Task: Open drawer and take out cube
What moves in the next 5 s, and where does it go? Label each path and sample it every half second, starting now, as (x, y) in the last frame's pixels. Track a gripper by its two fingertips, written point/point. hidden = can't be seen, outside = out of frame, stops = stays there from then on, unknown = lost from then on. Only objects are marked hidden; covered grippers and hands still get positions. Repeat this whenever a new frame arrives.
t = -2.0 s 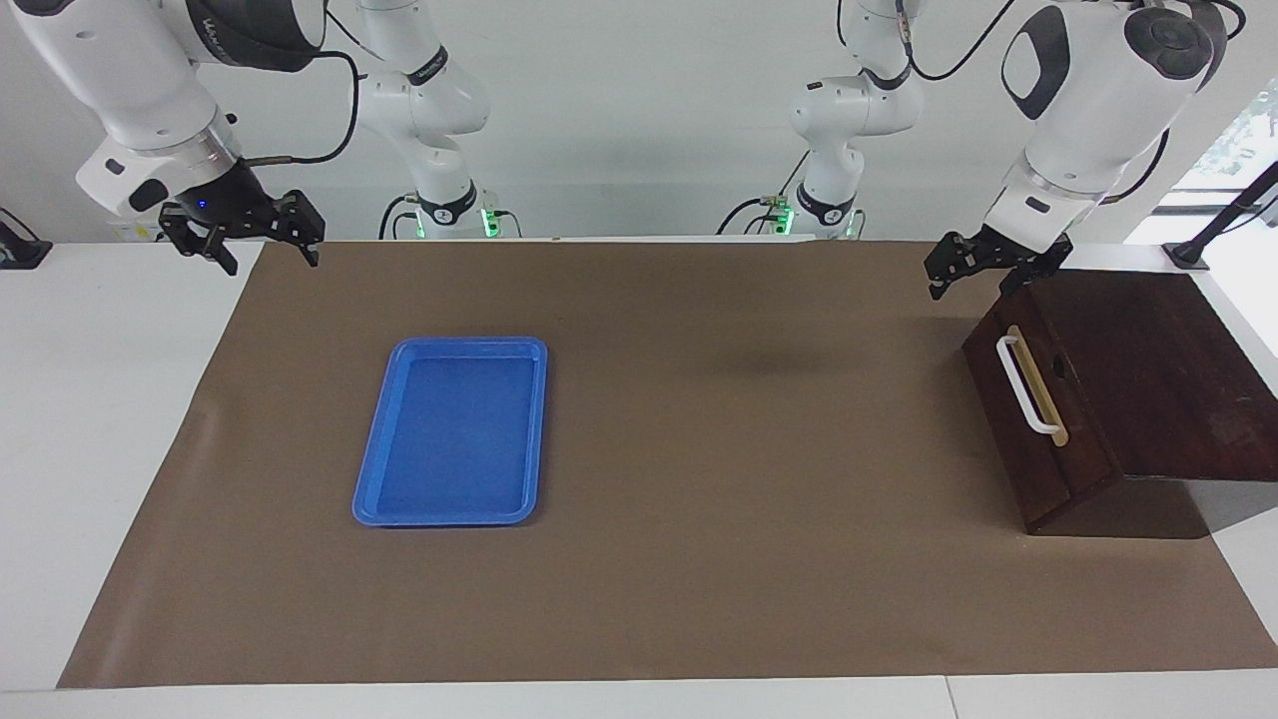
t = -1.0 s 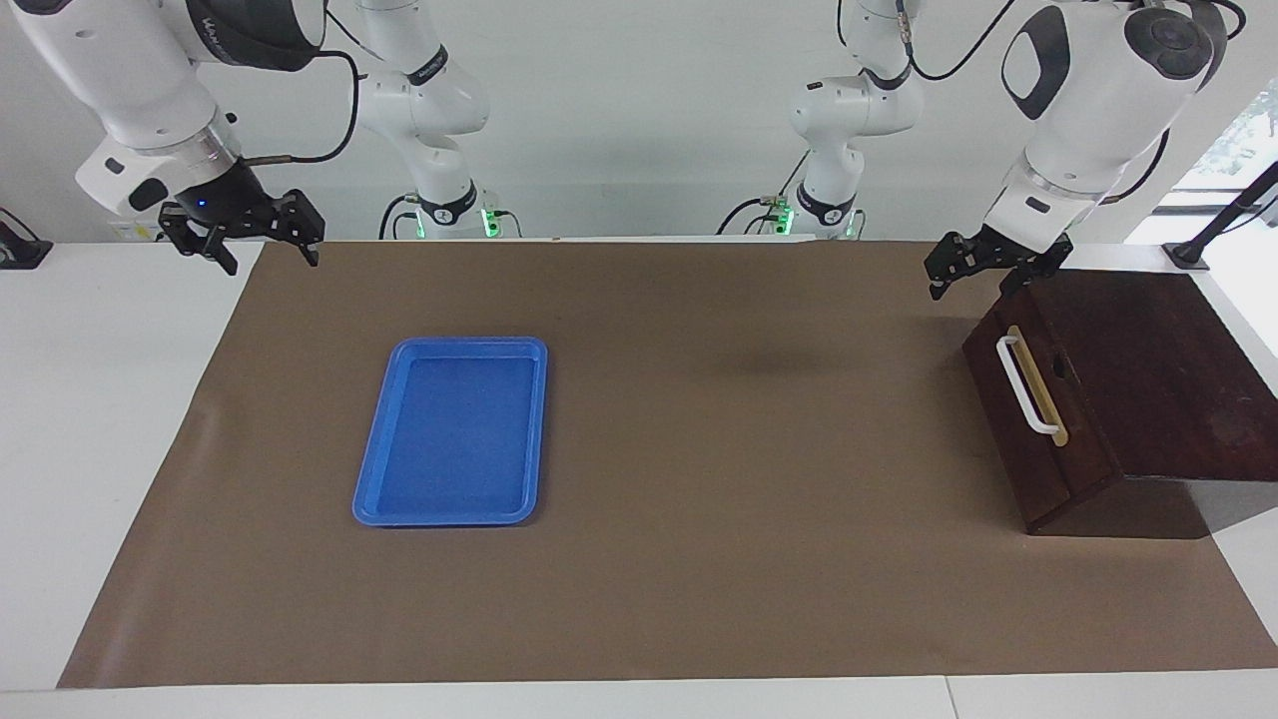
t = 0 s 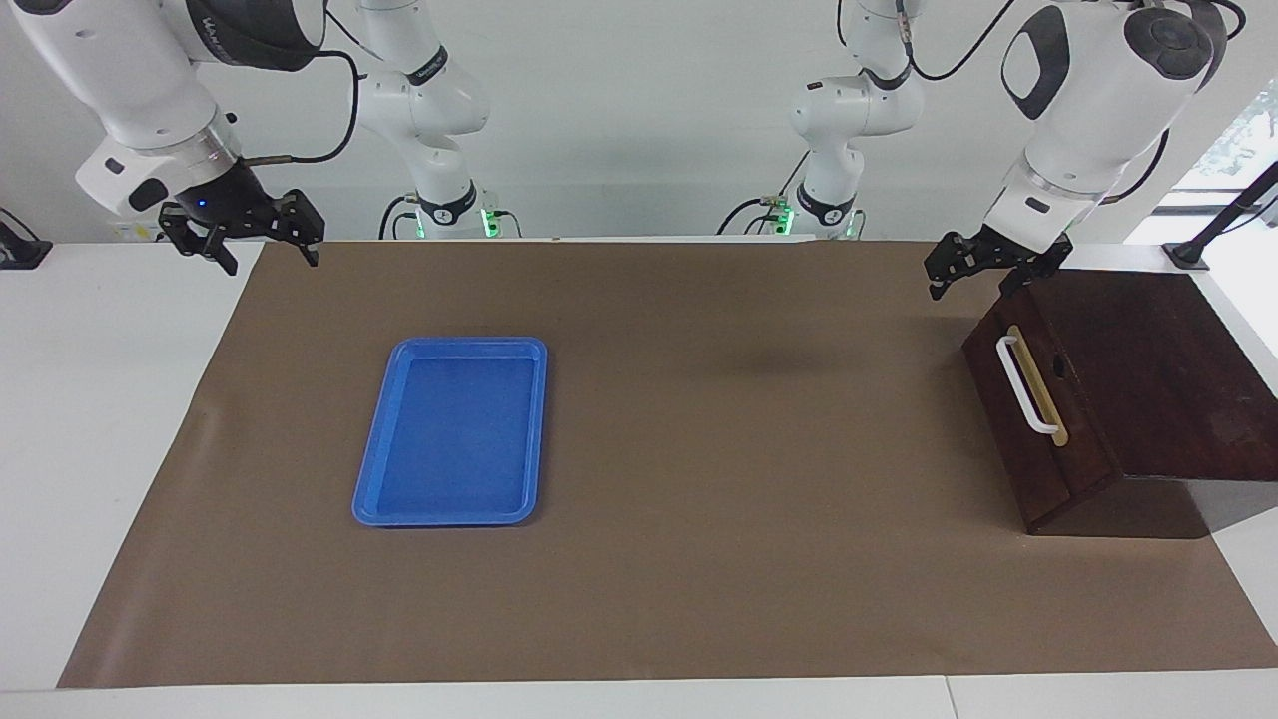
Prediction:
robot's left gripper: (937, 296)/(1002, 294) (937, 296)/(1002, 294) (947, 299)/(1012, 295) (973, 343)/(1045, 334) (969, 383)/(1039, 377) (967, 390)/(1036, 385) (974, 393)/(1040, 385) (971, 398)/(1037, 388) (966, 400)/(1030, 389) (959, 401)/(1023, 391) (936, 402)/(1000, 393)

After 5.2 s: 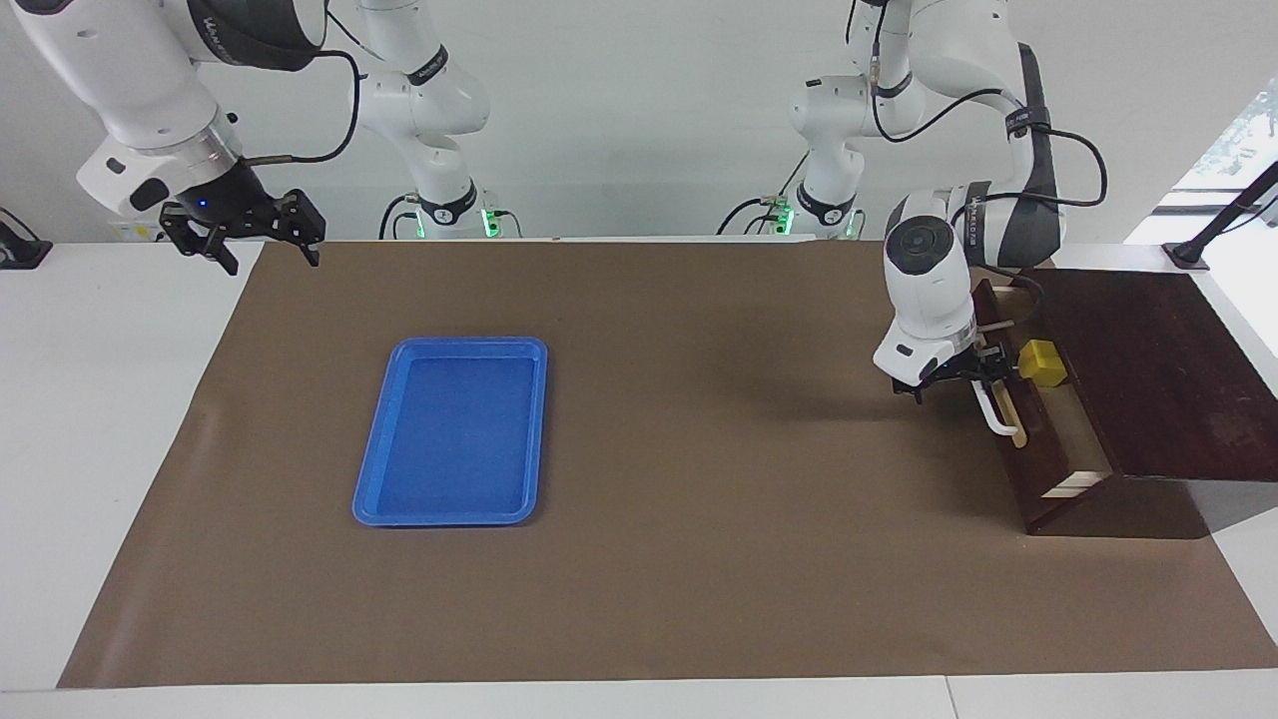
wooden drawer with white handle: (1034, 391) (1028, 391) (1019, 389) (1014, 389) stops
yellow cube: (1042, 364) (1030, 363) (1011, 362) (1002, 361) (993, 359) stops
robot's left gripper: (923, 402)/(987, 393) (898, 400)/(961, 393) (889, 399)/(951, 392) (876, 396)/(938, 390) (867, 394)/(929, 389) (864, 393)/(926, 388) (882, 376)/(949, 371) (955, 347)/(1017, 328) (1001, 358)/(1022, 314) (1025, 367)/(1025, 318) (1016, 381)/(1012, 333)

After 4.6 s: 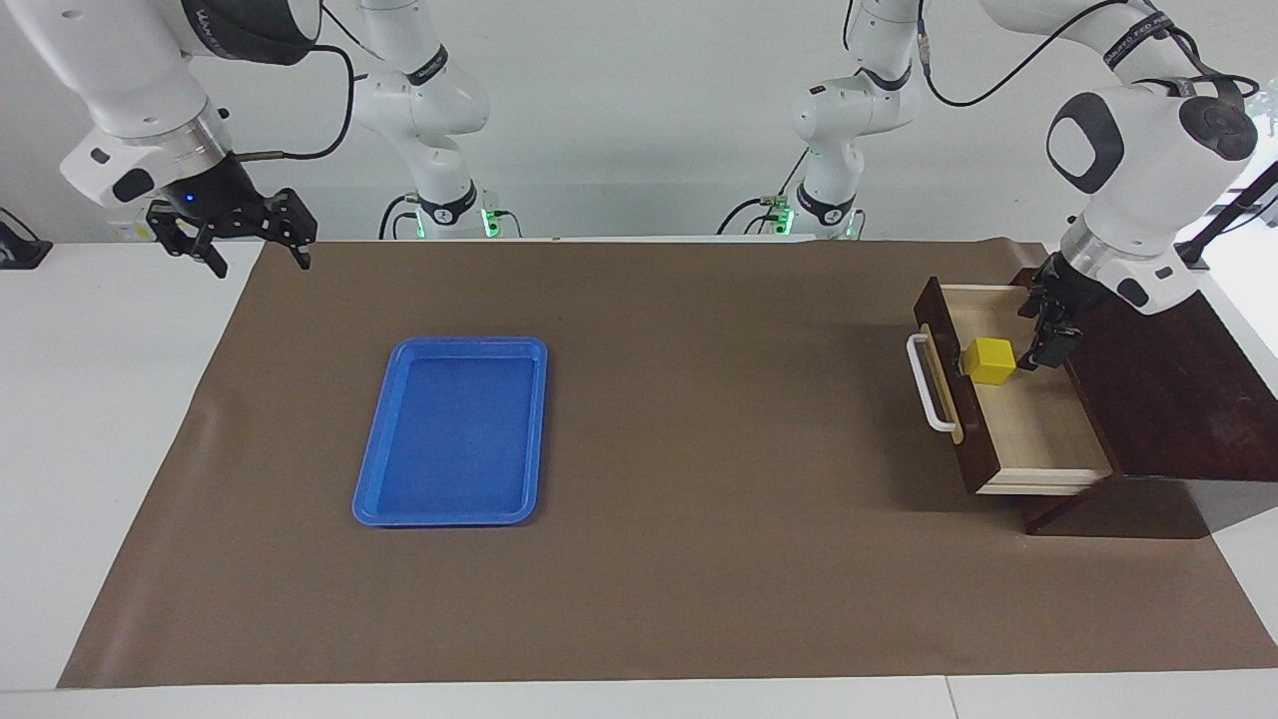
yellow cube: (988, 359) (988, 359) (988, 359) (988, 359) (989, 363) (938, 362) (833, 358) (787, 359) (775, 361) stops
robot's left gripper: (1027, 368)/(1025, 320) (1013, 383)/(1009, 336) (1006, 385)/(1002, 339) (1003, 383)/(999, 346) (1006, 381)/(1003, 354) (1013, 366)/(1006, 336) (857, 380)/(848, 348) (798, 378)/(789, 346) (793, 379)/(784, 347) stops
robot's right gripper: (226, 272)/(303, 265) (224, 271)/(301, 264) (223, 271)/(300, 264) (223, 271)/(300, 264) (243, 268)/(316, 271) (345, 277)/(406, 293) (468, 298)/(504, 328) (582, 344)/(598, 386) (652, 358)/(657, 404) (704, 357)/(704, 407) (733, 353)/(740, 401)

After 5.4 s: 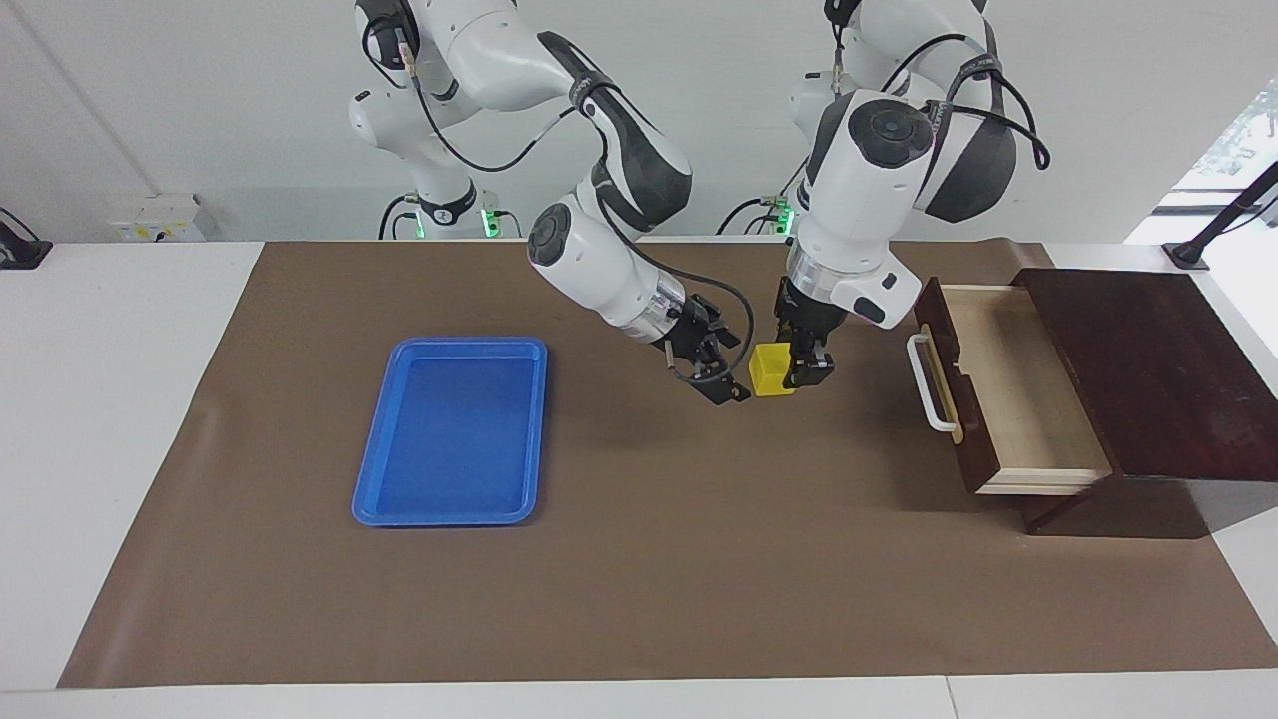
yellow cube: (773, 367) (767, 367) (765, 367) (765, 367) (762, 367) (759, 365) (759, 365) (759, 369) (702, 395) (606, 435) (521, 447)
robot's left gripper: (790, 387)/(781, 355) (787, 386)/(777, 354) (782, 385)/(773, 353) (782, 385)/(773, 353) (780, 385)/(771, 353) (777, 386)/(768, 354) (776, 386)/(768, 354) (785, 396)/(770, 341) (795, 399)/(781, 345) (879, 413)/(865, 361) (950, 414)/(938, 364)
robot's right gripper: (738, 341)/(746, 392) (733, 351)/(740, 403) (748, 346)/(758, 398) (751, 344)/(761, 395) (754, 358)/(761, 394) (753, 363)/(758, 394) (752, 363)/(758, 394) (753, 362)/(759, 393) (707, 388)/(709, 422) (607, 425)/(603, 462) (489, 437)/(484, 474)

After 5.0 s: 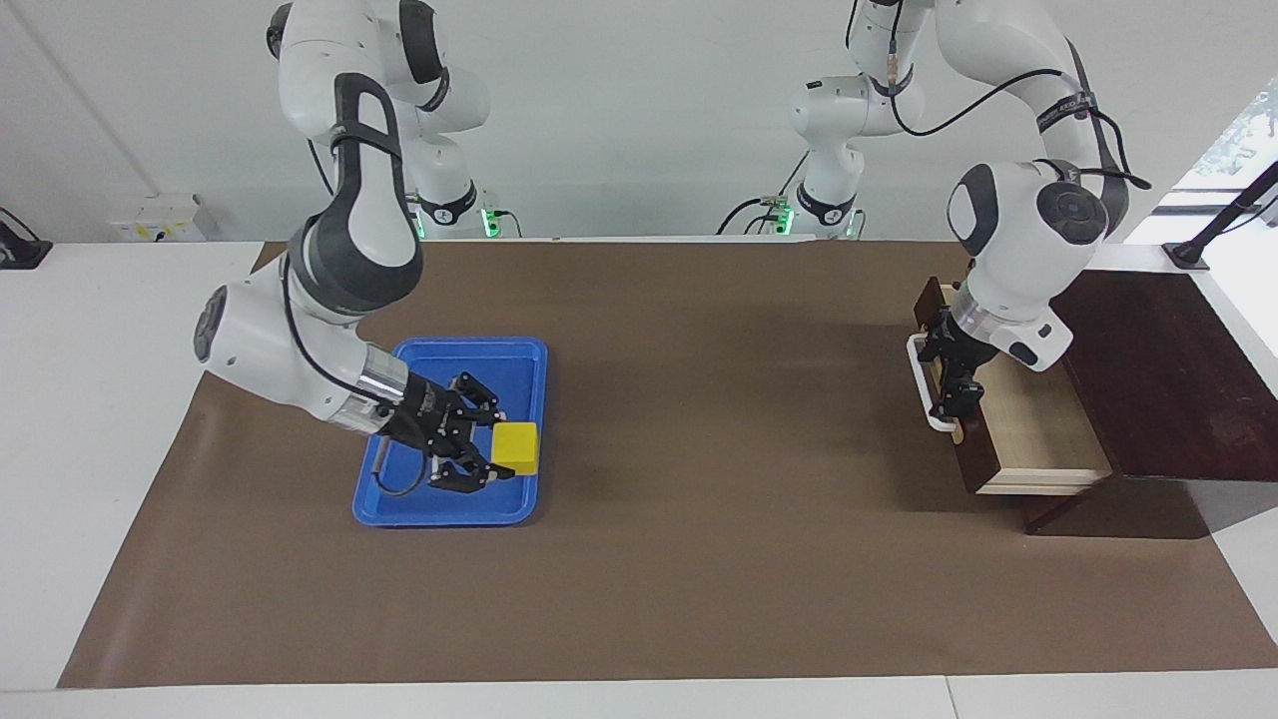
wooden drawer with white handle: (1004, 387) (1029, 389) (1046, 389) stops
yellow cube: (515, 447) (490, 415) (486, 390) (508, 383) stops
robot's left gripper: (952, 414)/(940, 364) (1010, 412)/(998, 362) (1042, 406)/(1028, 358) (1029, 405)/(1021, 356) (994, 379)/(1010, 336) (986, 348)/(1028, 319) (981, 327)/(1039, 314) (958, 319)/(1020, 310) (959, 295)/(1022, 287) (955, 302)/(1018, 294) (951, 298)/(1017, 298)
robot's right gripper: (484, 436)/(479, 473) (458, 395)/(456, 426) (499, 390)/(495, 416) (508, 378)/(505, 402) (512, 372)/(509, 396) (513, 369)/(510, 393) (512, 364)/(509, 395) (511, 359)/(506, 398) (500, 353)/(499, 396) (381, 320)/(404, 355) (257, 292)/(325, 298)

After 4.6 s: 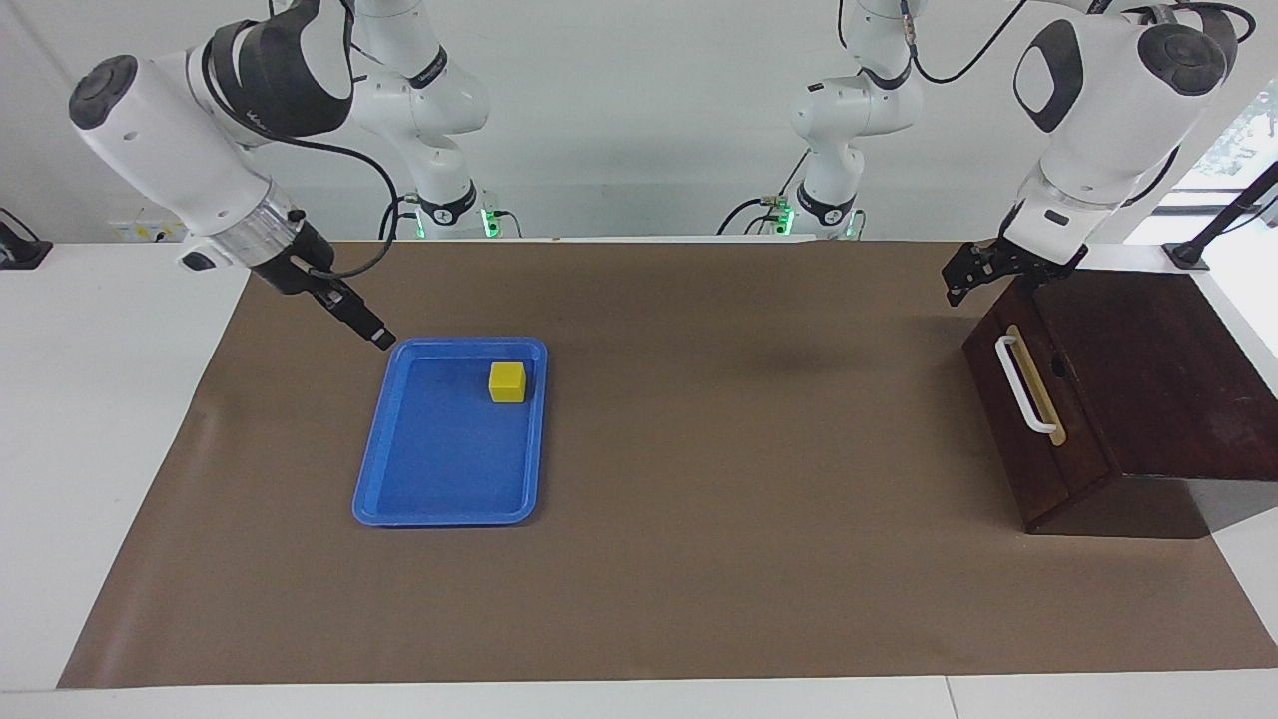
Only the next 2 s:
robot's right gripper: (364, 315)/(394, 347) (238, 284)/(312, 286) (223, 244)/(301, 237) (233, 274)/(307, 268) (232, 261)/(306, 256)

